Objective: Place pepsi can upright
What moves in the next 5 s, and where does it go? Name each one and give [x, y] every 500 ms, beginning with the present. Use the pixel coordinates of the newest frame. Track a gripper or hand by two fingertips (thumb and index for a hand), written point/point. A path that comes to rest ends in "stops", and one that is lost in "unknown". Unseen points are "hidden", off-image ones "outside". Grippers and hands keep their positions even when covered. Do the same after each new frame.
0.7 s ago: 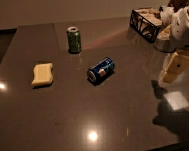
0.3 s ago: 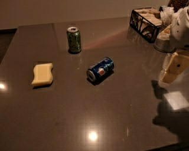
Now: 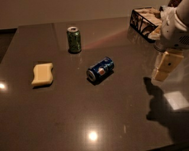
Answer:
blue pepsi can: [100, 69] [100, 69] [100, 69] [100, 69] [100, 69] [100, 69] [102, 68] [105, 67] [107, 65] [108, 58] [106, 54]
robot gripper: [156, 84]/[154, 73] [142, 80]/[140, 70] [132, 79]/[129, 67] [124, 77]/[119, 65] [120, 79]/[112, 65] [114, 83]/[105, 67] [110, 83]/[102, 67] [107, 80]/[101, 66] [105, 77]/[101, 65] [102, 66]/[100, 55] [98, 60]/[99, 50]
human hand: outside outside outside [32, 23]/[30, 25] [72, 5]/[69, 7] outside outside outside outside outside outside

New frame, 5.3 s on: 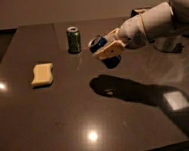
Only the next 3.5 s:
blue pepsi can: [105, 52] [106, 54] [106, 57] [106, 60] [106, 60] [107, 61] [108, 63] [108, 63]
robot gripper: [94, 56]/[98, 47] [95, 56]/[100, 46] [95, 58]/[101, 49] [96, 60]/[102, 51] [97, 60]/[103, 51] [98, 61]/[104, 52] [99, 63]/[106, 54] [99, 63]/[106, 53]

